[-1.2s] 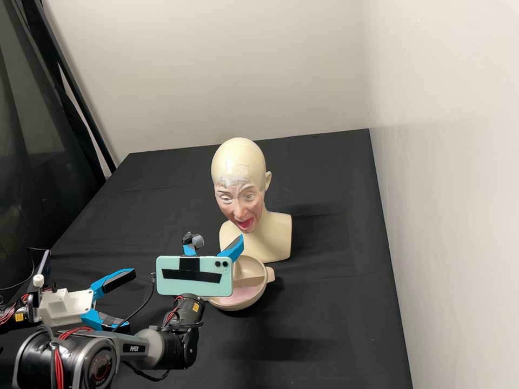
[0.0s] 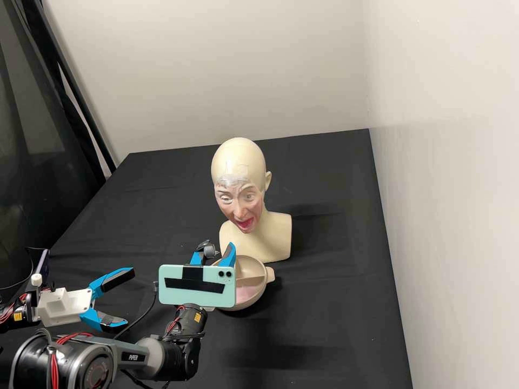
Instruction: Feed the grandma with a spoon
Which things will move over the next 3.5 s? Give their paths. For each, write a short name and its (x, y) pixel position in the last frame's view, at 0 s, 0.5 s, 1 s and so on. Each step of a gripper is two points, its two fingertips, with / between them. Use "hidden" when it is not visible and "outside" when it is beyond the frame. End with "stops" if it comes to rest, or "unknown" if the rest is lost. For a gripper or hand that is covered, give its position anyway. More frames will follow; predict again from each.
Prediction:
right gripper: (202, 245)/(232, 244) (208, 245)/(230, 244) (213, 246)/(229, 245) (220, 259)/(231, 258) (224, 278)/(235, 277) (228, 284)/(238, 283) stops

